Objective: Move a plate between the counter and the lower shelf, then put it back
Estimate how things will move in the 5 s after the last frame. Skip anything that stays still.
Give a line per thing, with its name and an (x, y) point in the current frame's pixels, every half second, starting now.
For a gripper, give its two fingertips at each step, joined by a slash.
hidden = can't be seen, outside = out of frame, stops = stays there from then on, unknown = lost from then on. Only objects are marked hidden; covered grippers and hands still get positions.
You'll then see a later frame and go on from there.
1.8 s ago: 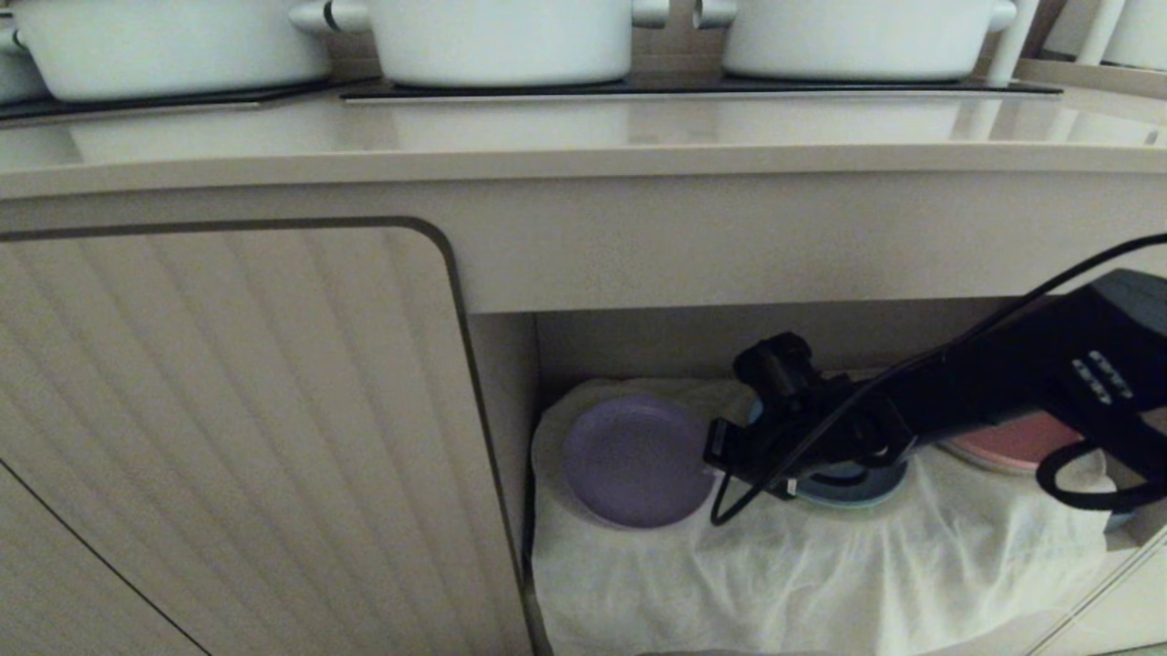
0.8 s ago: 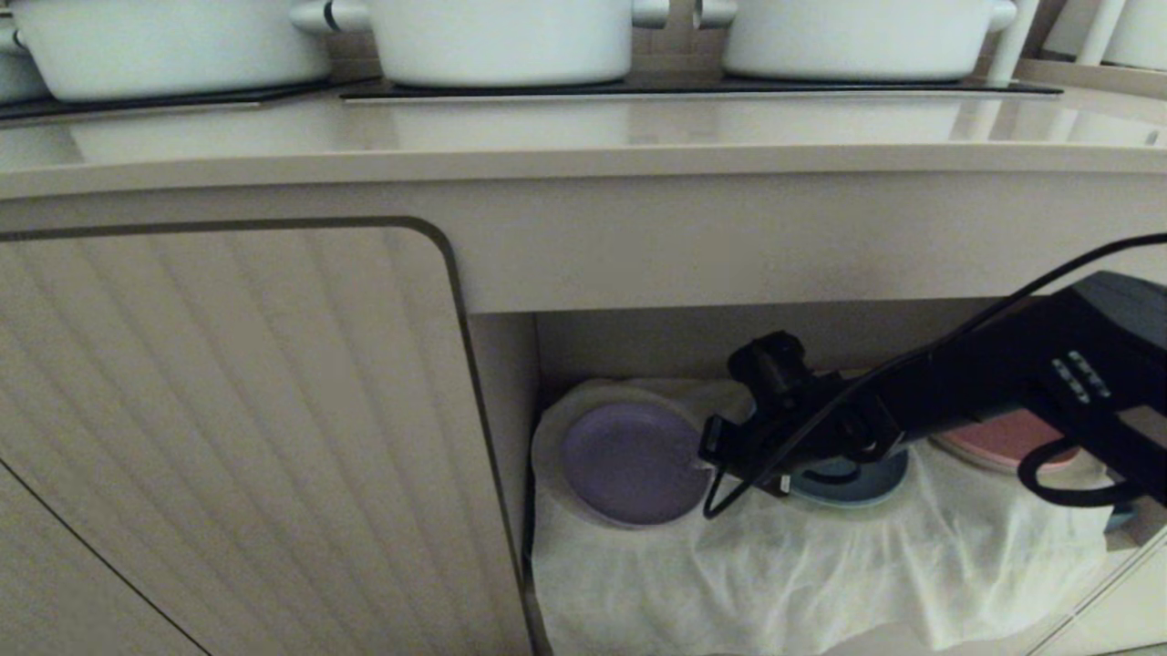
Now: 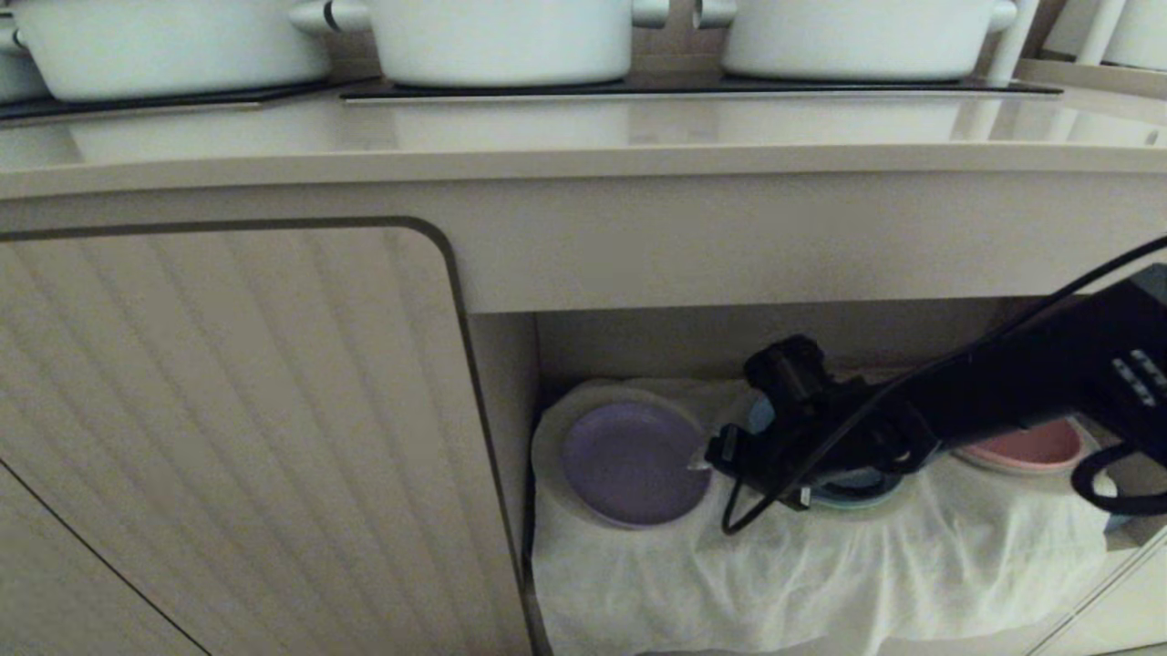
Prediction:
robot's right gripper: (692, 469)/(752, 497) (727, 505)/(803, 529) (813, 581)/(862, 587) outside outside outside outside outside outside outside outside

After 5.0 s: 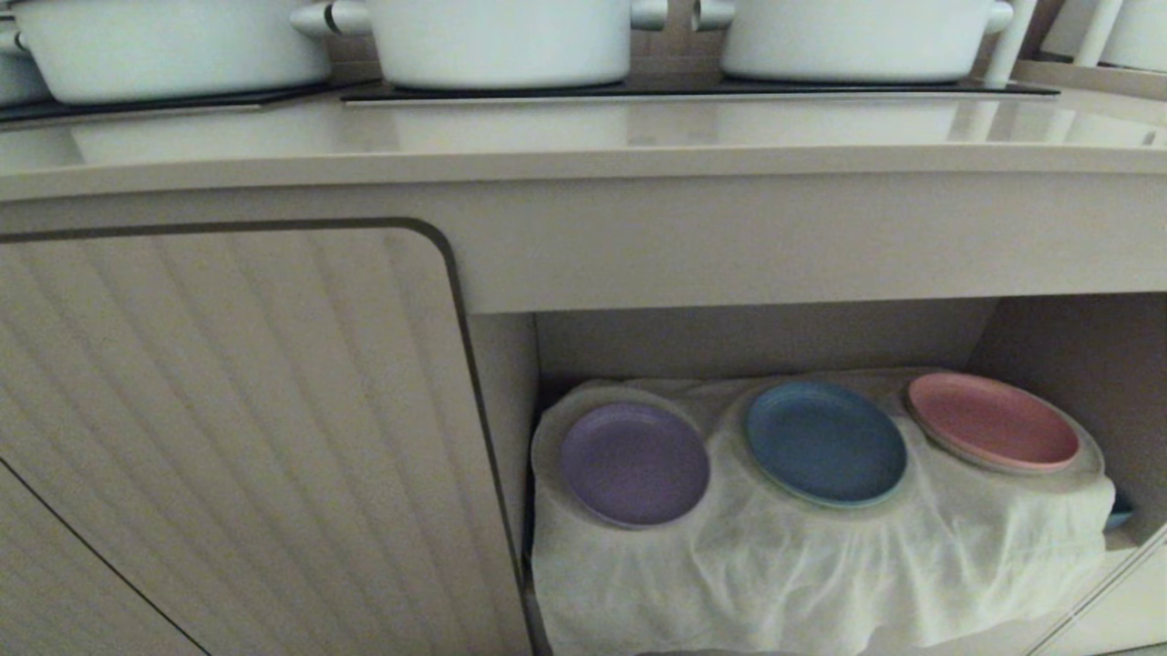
robot's right gripper: outside outside outside outside outside outside outside (1027, 638)/(1028, 635) (935, 627)/(936, 624) (850, 576)/(852, 574) (789, 544)/(790, 543)

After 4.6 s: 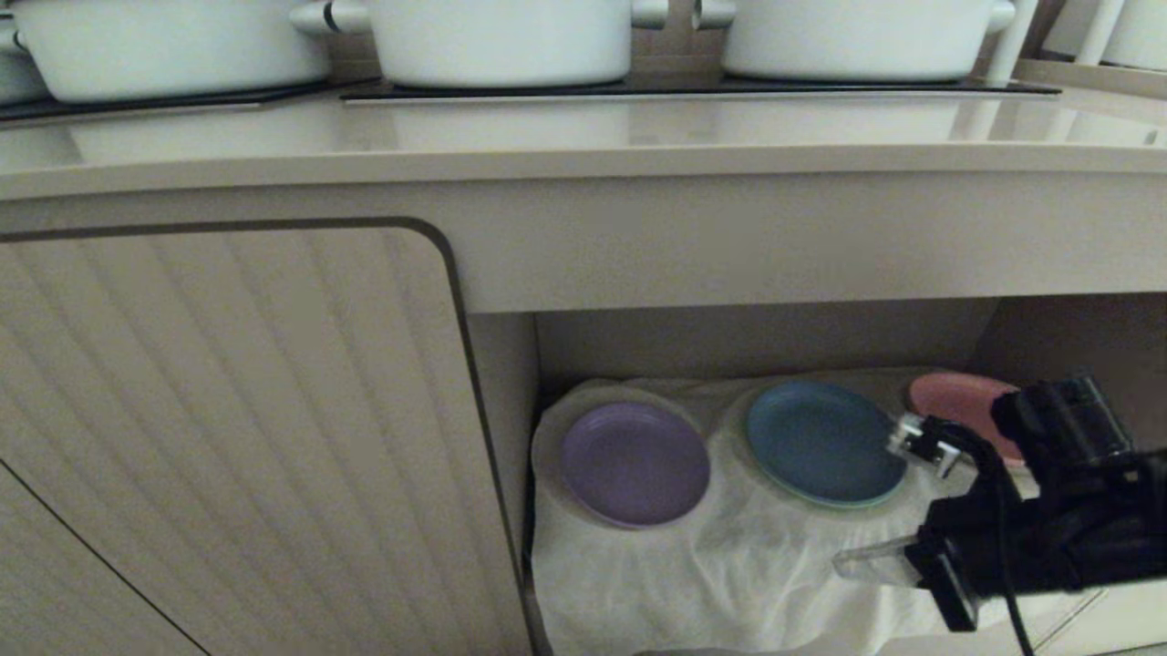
robot's right gripper: (838, 572)/(840, 570) (779, 534)/(781, 533) (740, 499)/(742, 499) (708, 483)/(715, 482) (697, 480)/(739, 476) (679, 479)/(733, 475) (652, 474)/(712, 470) (651, 475)/(713, 472) (644, 467)/(707, 466) stops

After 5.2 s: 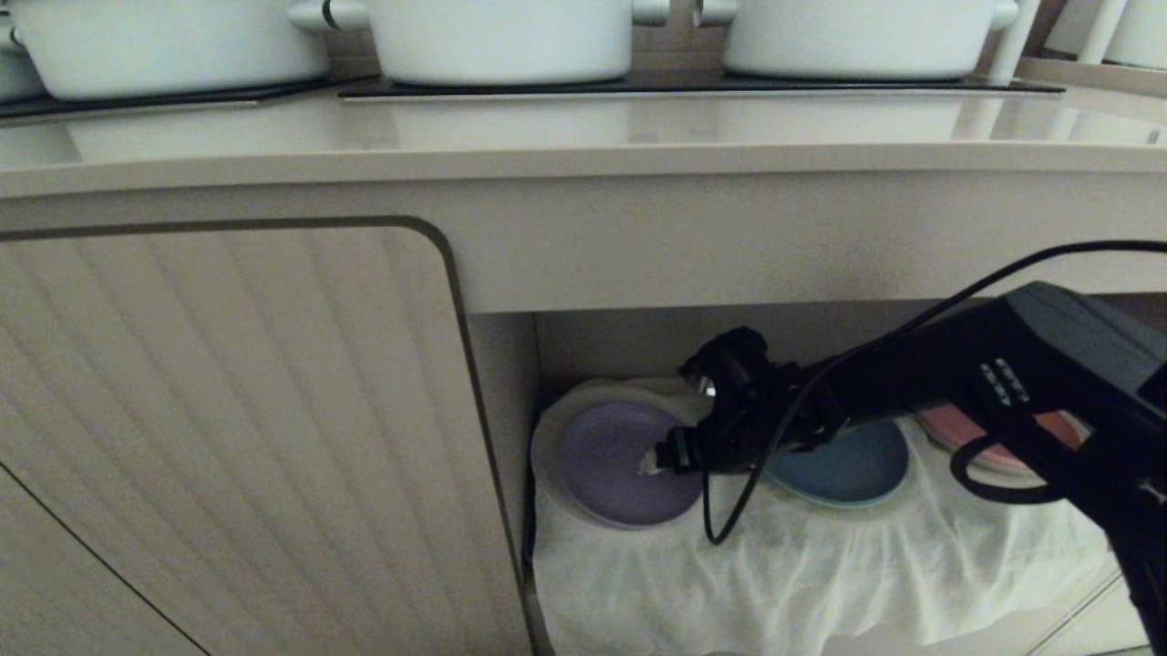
purple plate: (631, 463) (631, 463) (631, 463) (618, 465) (623, 471) (630, 479) (643, 496) (666, 516) (684, 532) (700, 549) (733, 565)
robot's right gripper: (642, 471)/(705, 470) (644, 473)/(708, 471) (651, 478)/(709, 476) (679, 482)/(686, 482) (685, 482)/(689, 482) (698, 491)/(703, 490) (714, 496)/(718, 496) (739, 503)/(744, 503) (760, 515)/(764, 515) (780, 534)/(784, 534) (816, 553)/(820, 553)

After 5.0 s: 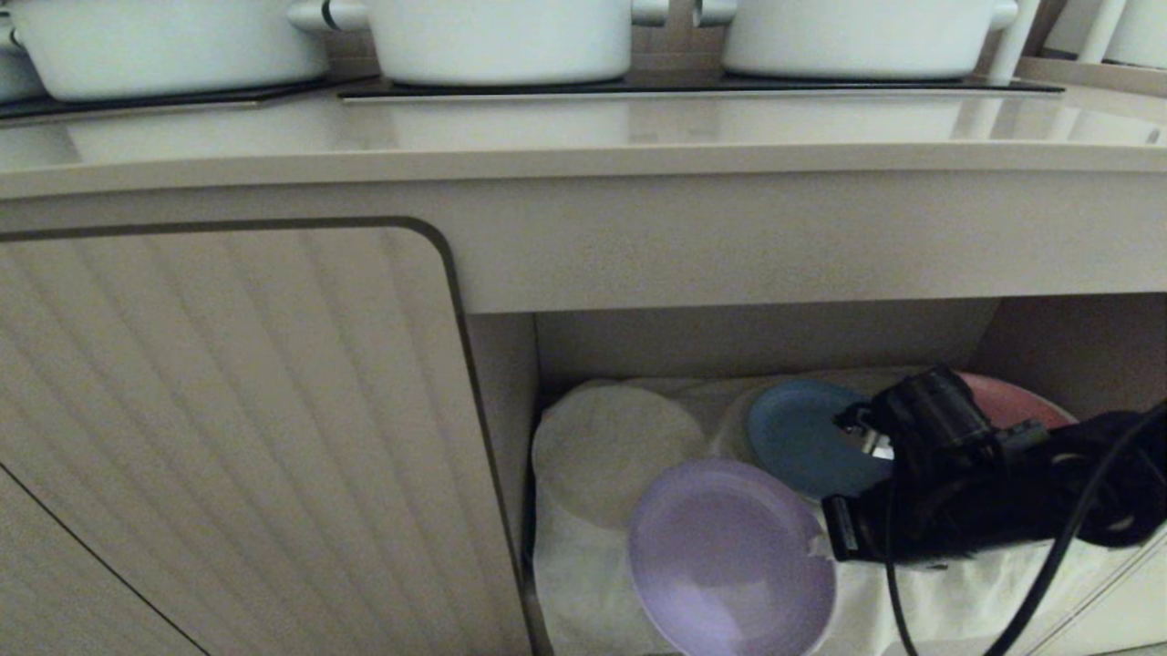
purple plate: (733, 565) (781, 602) (821, 647) (844, 654) stops
robot's right gripper: (816, 553)/(820, 553) (872, 593)/(876, 594) outside outside stops

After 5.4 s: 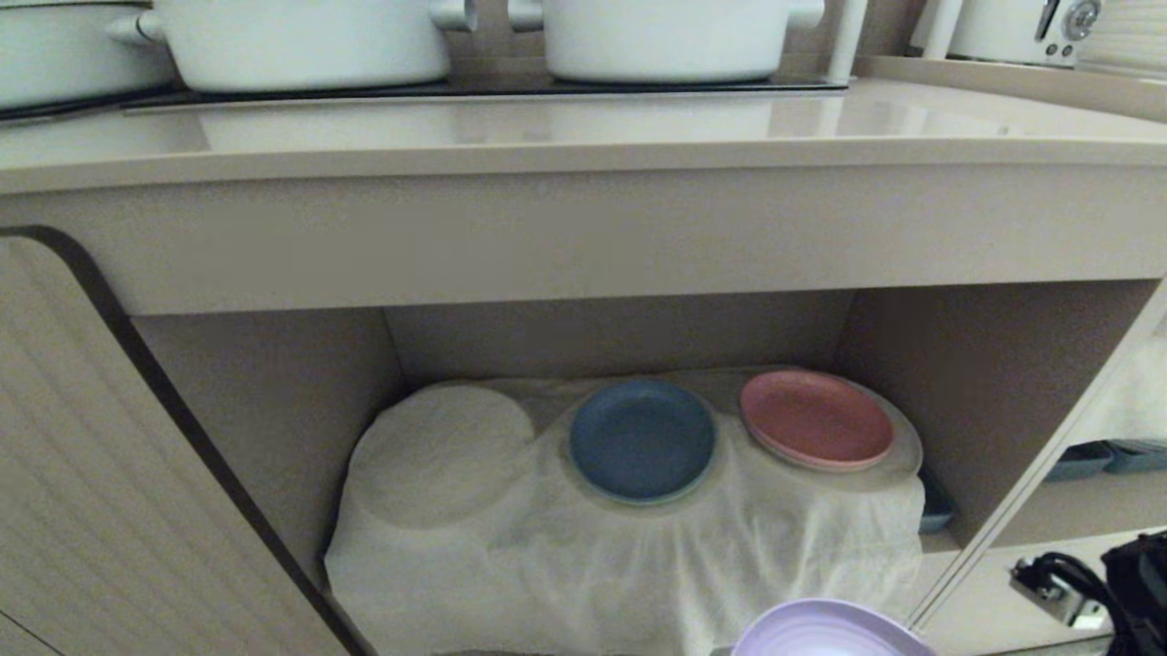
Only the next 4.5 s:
purple plate: (841, 654) (836, 654) (828, 654) (843, 654) (858, 654) (870, 654) stops

